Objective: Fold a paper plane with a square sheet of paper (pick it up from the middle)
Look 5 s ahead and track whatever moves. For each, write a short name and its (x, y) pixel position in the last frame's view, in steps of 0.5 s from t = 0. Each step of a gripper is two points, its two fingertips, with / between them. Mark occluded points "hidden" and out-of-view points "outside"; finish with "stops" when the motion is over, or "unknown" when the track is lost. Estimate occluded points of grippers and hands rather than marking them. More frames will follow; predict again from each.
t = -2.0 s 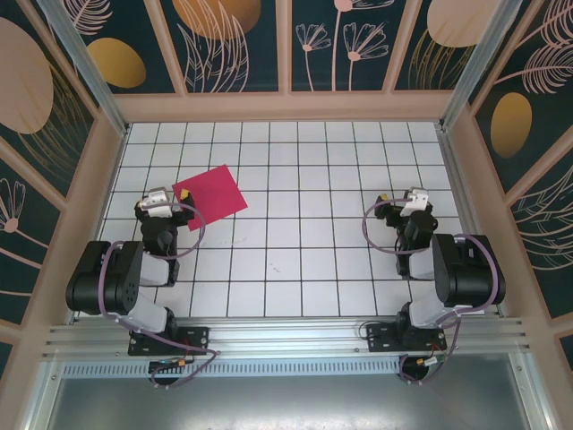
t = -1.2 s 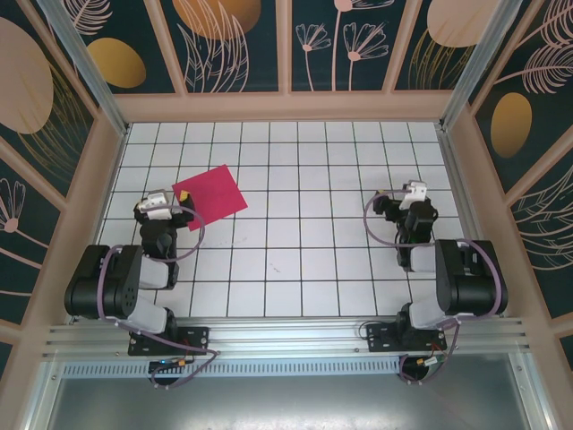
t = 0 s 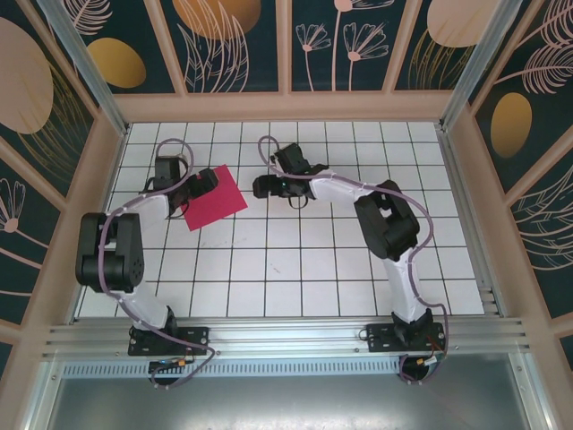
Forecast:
red square paper sheet: (209, 197) (215, 198) (252, 209) (294, 236) (294, 236) (294, 236) (293, 237) (291, 238) stops
robot's left gripper: (190, 190)/(212, 179) (211, 201)/(236, 193) (246, 211)/(271, 208) (280, 232)/(306, 227) (215, 220)/(241, 207) (210, 223)/(236, 211) (210, 224)/(236, 212) (211, 225)/(238, 213) (213, 226)/(239, 215) (210, 223)/(235, 210) (209, 223)/(235, 210)
robot's right gripper: (258, 190)/(282, 188) (292, 188)/(319, 190) (329, 190)/(357, 197) (334, 199)/(359, 207) (289, 221)/(315, 225) (283, 231)/(311, 233) (284, 233)/(309, 234) (286, 229)/(303, 229) (284, 212)/(306, 217) (274, 235)/(303, 233) (278, 236)/(298, 234)

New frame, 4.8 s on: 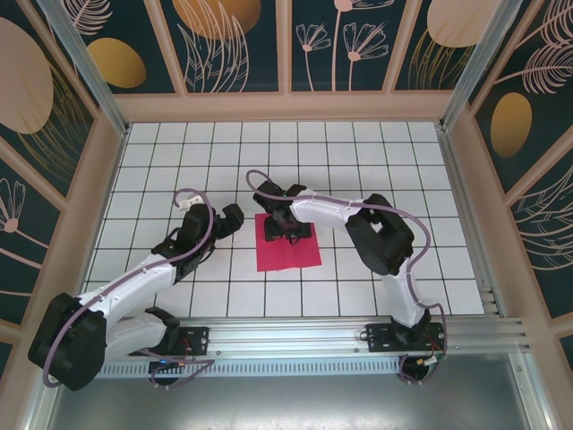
red square paper sheet: (287, 240) (287, 238) (292, 238) (298, 237) (305, 238) stops
robot's left gripper: (209, 223)/(235, 210) (209, 223)/(235, 210) (213, 224)/(238, 211) (234, 225)/(257, 215) (246, 225)/(267, 216) (265, 226)/(282, 221) (270, 226)/(284, 222) (273, 226)/(284, 222) stops
robot's right gripper: (276, 237)/(301, 234) (281, 230)/(294, 229) (287, 219)/(297, 223) (296, 225)/(313, 233) (310, 232)/(328, 236) stops

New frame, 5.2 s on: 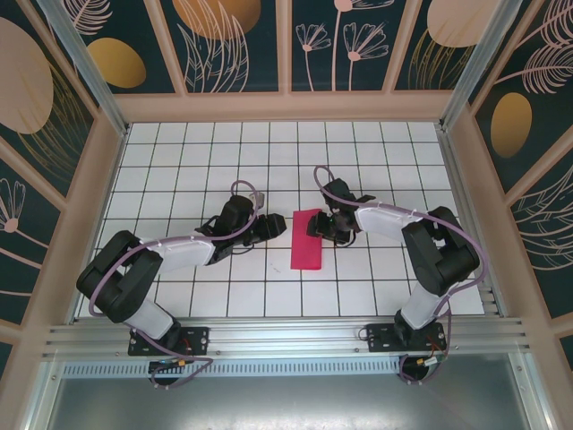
robot's left gripper: (276, 227)/(285, 224) (277, 227)/(285, 224) (287, 227)/(288, 226) (296, 234)/(297, 233) stops
robot's right gripper: (312, 233)/(328, 237) (312, 234)/(328, 238) (312, 234)/(329, 238) (312, 234)/(329, 238) (312, 234)/(329, 238) (313, 230)/(330, 234) (312, 228)/(313, 228) (318, 242)/(319, 242) (316, 236)/(317, 236) (319, 253)/(320, 254) (318, 259)/(320, 260)

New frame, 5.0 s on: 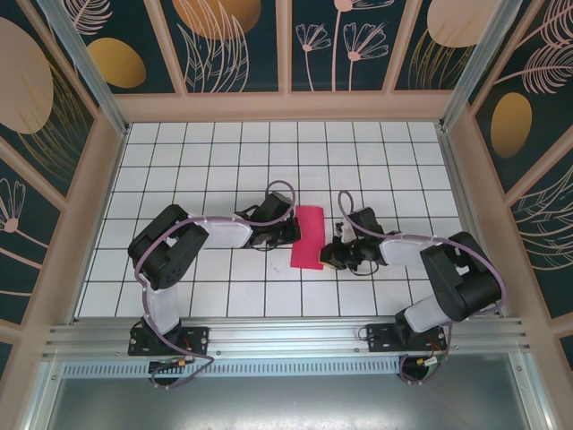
robot's right gripper: (319, 260)/(320, 261) (318, 257)/(320, 258) (321, 266)/(322, 267) (317, 241)/(319, 242) (316, 229)/(319, 230) (320, 232)/(322, 234) (317, 218)/(319, 220) (319, 219)/(321, 221) (319, 214)/(321, 216) (319, 204)/(321, 206) (320, 208)/(322, 210)

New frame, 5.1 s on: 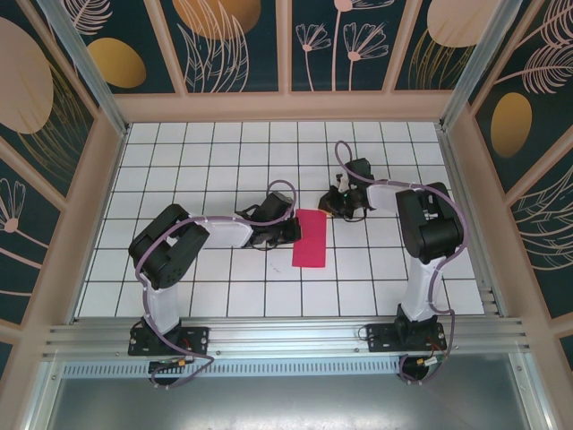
robot's left gripper: (297, 235)/(298, 235) (297, 235)/(298, 235) (297, 235)/(298, 235) (297, 235)/(298, 235) (297, 235)/(297, 235) (297, 235)/(297, 235) (297, 235)/(297, 235) (288, 237)/(295, 235) (276, 236)/(288, 233) stops
robot's right gripper: (320, 208)/(322, 210) (322, 196)/(325, 198) (318, 223)/(321, 225) (318, 226)/(321, 227) (318, 244)/(321, 246) (316, 259)/(319, 260) (318, 263)/(321, 265) (322, 247)/(327, 250) (316, 237)/(323, 241) (312, 241)/(319, 244) (313, 244)/(320, 247)

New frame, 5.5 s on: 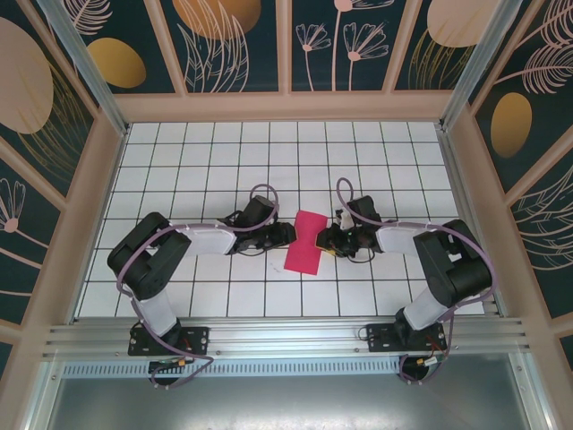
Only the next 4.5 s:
red square paper sheet: (306, 243) (306, 243) (306, 242) (294, 239) (289, 238) (289, 237) (287, 236) stops
robot's left gripper: (283, 240)/(294, 237) (291, 243)/(298, 241) (296, 240)/(299, 239) (286, 238)/(286, 237) (282, 234)/(282, 233) (282, 234)/(282, 233) (277, 235)/(284, 230) (260, 226)/(272, 219) (267, 232)/(268, 232) (273, 245)/(274, 245)
robot's right gripper: (316, 244)/(322, 248) (316, 244)/(323, 248) (316, 244)/(322, 248) (309, 231)/(319, 229) (285, 264)/(296, 250) (281, 255)/(288, 246) (284, 250)/(284, 250) (285, 240)/(285, 240) (287, 243)/(287, 243) (286, 239)/(287, 239)

